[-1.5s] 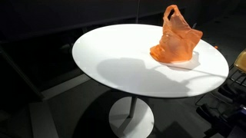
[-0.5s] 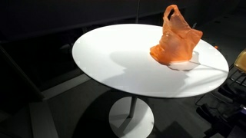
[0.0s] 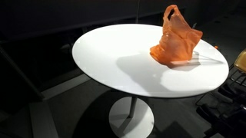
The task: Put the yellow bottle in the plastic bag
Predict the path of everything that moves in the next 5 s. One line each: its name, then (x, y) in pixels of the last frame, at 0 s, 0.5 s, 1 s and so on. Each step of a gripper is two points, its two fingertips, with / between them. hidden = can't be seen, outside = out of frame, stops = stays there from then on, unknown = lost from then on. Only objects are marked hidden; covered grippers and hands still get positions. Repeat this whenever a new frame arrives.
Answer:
black robot gripper: outside outside outside outside outside (186, 8)/(203, 11) (180, 13)/(196, 16) (176, 17)/(190, 20) (173, 20)/(186, 23) (173, 21)/(184, 24) (175, 22)/(183, 24)

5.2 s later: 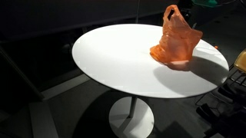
yellow bottle: hidden hidden hidden (177, 13) (182, 14) (185, 25) hidden hidden hidden hidden hidden
black robot gripper: (175, 23)/(182, 25) (175, 18)/(181, 20) (177, 9)/(183, 12) (180, 1)/(187, 4) (184, 3)/(191, 6) (187, 14)/(193, 17) (188, 20)/(195, 23) (189, 25)/(196, 28) (191, 30)/(197, 34) (193, 34)/(199, 37) (192, 35)/(199, 38)

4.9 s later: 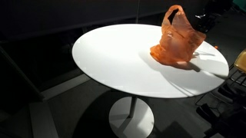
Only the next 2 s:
black robot gripper: (193, 36)/(199, 39) (190, 29)/(201, 34) (192, 23)/(205, 27) (201, 11)/(214, 15) outside

